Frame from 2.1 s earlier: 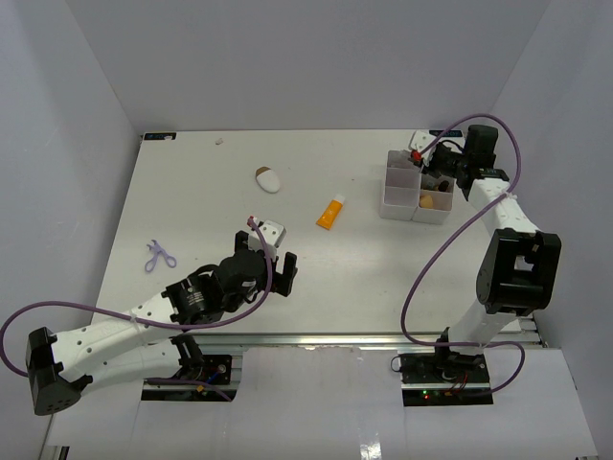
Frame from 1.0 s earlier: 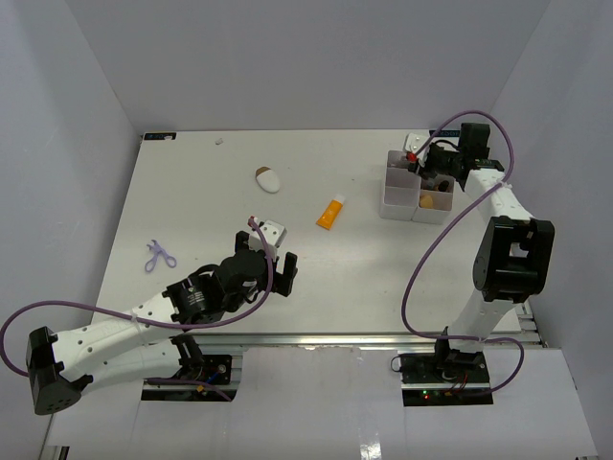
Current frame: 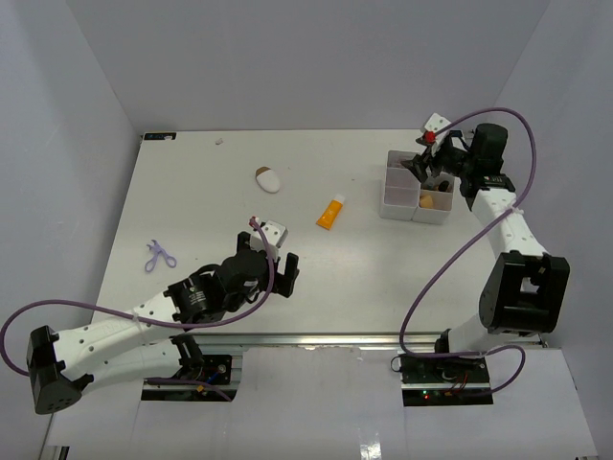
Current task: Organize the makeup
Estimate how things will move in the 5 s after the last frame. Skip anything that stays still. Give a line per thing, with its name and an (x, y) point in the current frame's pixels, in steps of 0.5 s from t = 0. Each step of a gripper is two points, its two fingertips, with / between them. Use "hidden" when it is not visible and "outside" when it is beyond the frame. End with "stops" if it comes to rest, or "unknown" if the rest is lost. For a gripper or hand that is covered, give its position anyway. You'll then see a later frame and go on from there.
orange tube with white cap: (330, 212) (330, 212) (330, 212) (330, 215) (328, 220) (339, 234) (367, 262) (374, 263) (381, 262) (386, 254) (403, 194)
robot's left gripper: (267, 255)/(298, 270) (291, 245)/(320, 256) (322, 214)/(347, 226) (318, 207)/(339, 218) (325, 217)/(336, 223) (323, 242)/(333, 246) (357, 270)/(365, 275) (369, 267)/(377, 273) (369, 265)/(381, 274) (357, 261)/(380, 277) (281, 241)/(309, 259)
robot's right gripper: (401, 162)/(416, 141) (390, 224)/(405, 203) (404, 243)/(419, 221) (404, 243)/(419, 221) (406, 242)/(421, 221) (403, 247)/(416, 228) (385, 244)/(398, 239) (380, 245)/(389, 246) (382, 246)/(384, 246) (385, 239)/(388, 238) (404, 182)/(407, 178)

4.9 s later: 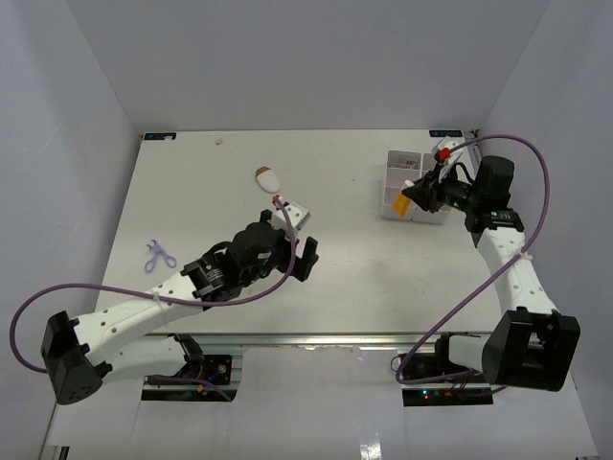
orange tube with white cap: (403, 198) (404, 169) (405, 167) (407, 169) (403, 179) stops
robot's left gripper: (291, 238)/(318, 257) (271, 246)/(299, 264) (270, 245)/(299, 263) (269, 245)/(298, 262) (267, 245)/(296, 262) (259, 241)/(288, 249) (267, 215)/(295, 208) (265, 200)/(292, 190) (260, 190)/(286, 181) (258, 188)/(282, 180) (256, 187)/(280, 179)
robot's right gripper: (403, 189)/(406, 186) (402, 163)/(405, 158) (401, 162)/(404, 158) (403, 163)/(406, 159) (402, 168)/(411, 156) (387, 218)/(397, 200) (387, 233)/(399, 214) (390, 231)/(403, 213) stops

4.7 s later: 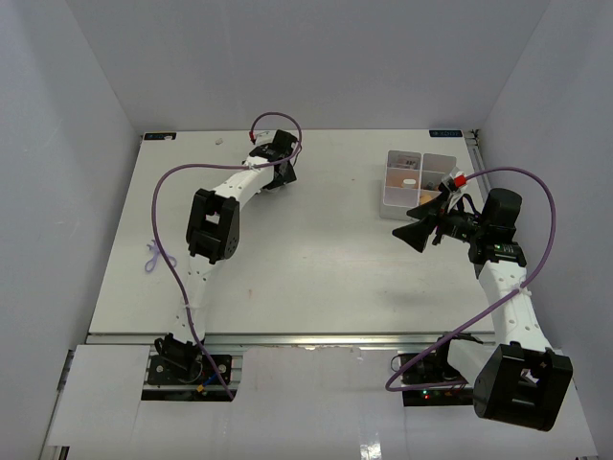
white oval bottle with brown cap: (267, 179) (267, 179) (268, 181) (281, 198) (307, 229) (334, 248) (350, 255) (354, 255) (353, 255) (353, 255) (359, 261)
robot's left gripper: (256, 190)/(281, 182) (255, 186)/(277, 178) (256, 183)/(275, 176) (272, 203)/(291, 195) (303, 231)/(321, 223) (334, 255)/(353, 249) (348, 258)/(369, 253) (351, 259)/(372, 253) (350, 257)/(371, 253) (349, 257)/(370, 252) (343, 253)/(368, 250)
robot's right gripper: (393, 229)/(407, 212) (393, 229)/(407, 212) (394, 229)/(409, 211) (390, 242)/(401, 220) (367, 286)/(362, 252) (365, 280)/(354, 251) (361, 279)/(350, 256) (359, 271)/(352, 259) (357, 264)/(352, 256) stops

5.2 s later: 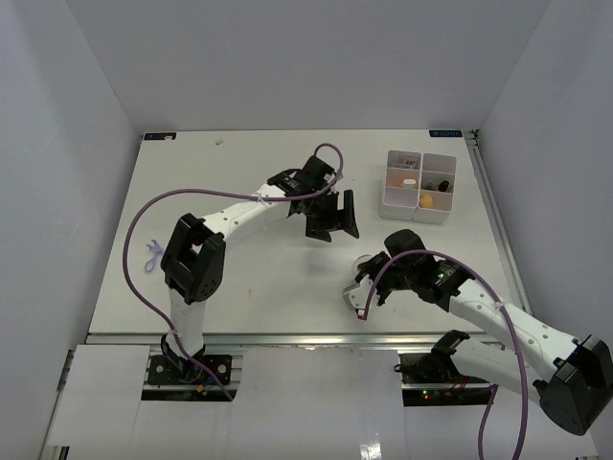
white oval bottle with brown cap: (363, 265) (371, 248) (388, 193) (400, 168) (399, 172) (398, 178) (397, 184) stops
robot's left gripper: (332, 240)/(358, 236) (296, 217)/(322, 216) (252, 228)/(278, 237) (247, 228)/(274, 237) (248, 228)/(275, 238) (248, 229)/(275, 238) (248, 231)/(275, 238) (229, 248)/(256, 242) (176, 260)/(199, 241) (154, 260)/(173, 238) (149, 258)/(167, 239)
robot's right gripper: (361, 274)/(358, 268) (373, 265)/(372, 257) (386, 195)/(389, 188) (403, 166)/(408, 160) (399, 171)/(404, 166) (398, 174)/(403, 169) (395, 174)/(410, 159) (380, 237)/(388, 218) (381, 256)/(389, 234) (390, 255)/(398, 234) (400, 254)/(409, 233)

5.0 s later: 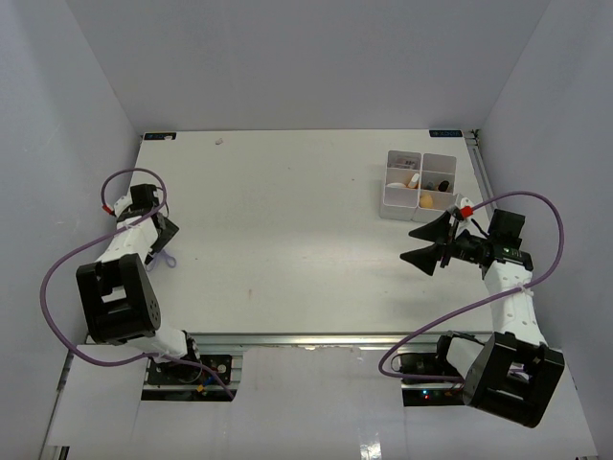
purple eyelash curler: (159, 256) (159, 256) (162, 255) (165, 255) (181, 253) (250, 245) (318, 237) (347, 256) (356, 270) stops
robot's left gripper: (149, 258)/(167, 239) (149, 253)/(165, 237) (153, 255)/(167, 242) (161, 248)/(167, 243) (182, 244)/(187, 240) (248, 225)/(253, 222) (327, 224)/(332, 222) (357, 249)/(362, 247) (366, 264)/(372, 262) (369, 268)/(375, 266) (364, 269)/(382, 265)
robot's right gripper: (400, 253)/(409, 233) (401, 254)/(409, 233) (402, 255)/(409, 232) (402, 256)/(409, 232) (401, 257)/(409, 233) (401, 258)/(409, 233) (375, 290)/(374, 255) (368, 287)/(358, 262) (365, 286)/(356, 272) (359, 277)/(356, 272) (358, 276)/(357, 275)

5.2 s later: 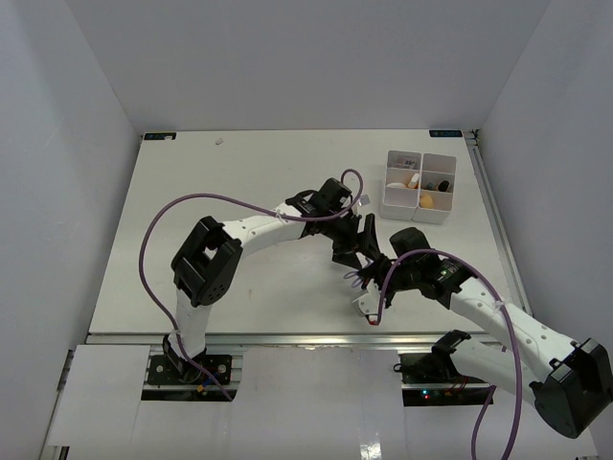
purple eyelash curler: (358, 275) (369, 267) (378, 225) (384, 194) (386, 188) (386, 186) (386, 188) (387, 192) (392, 199) stops
robot's left gripper: (361, 267)/(382, 262) (308, 218)/(333, 214) (253, 231)/(281, 238) (247, 223)/(276, 232) (248, 224)/(276, 233) (248, 224)/(277, 233) (249, 224)/(277, 233) (249, 224)/(277, 234) (249, 225)/(277, 234) (253, 226)/(281, 237) (256, 227)/(283, 239)
robot's right gripper: (358, 276)/(358, 275) (365, 276)/(365, 275) (382, 212)/(383, 211) (389, 192)/(390, 191) (387, 188)/(387, 187) (388, 184)/(388, 183) (390, 183)/(392, 180) (389, 187)/(392, 182) (386, 193)/(396, 177) (393, 197)/(415, 176) (408, 244)/(437, 236)

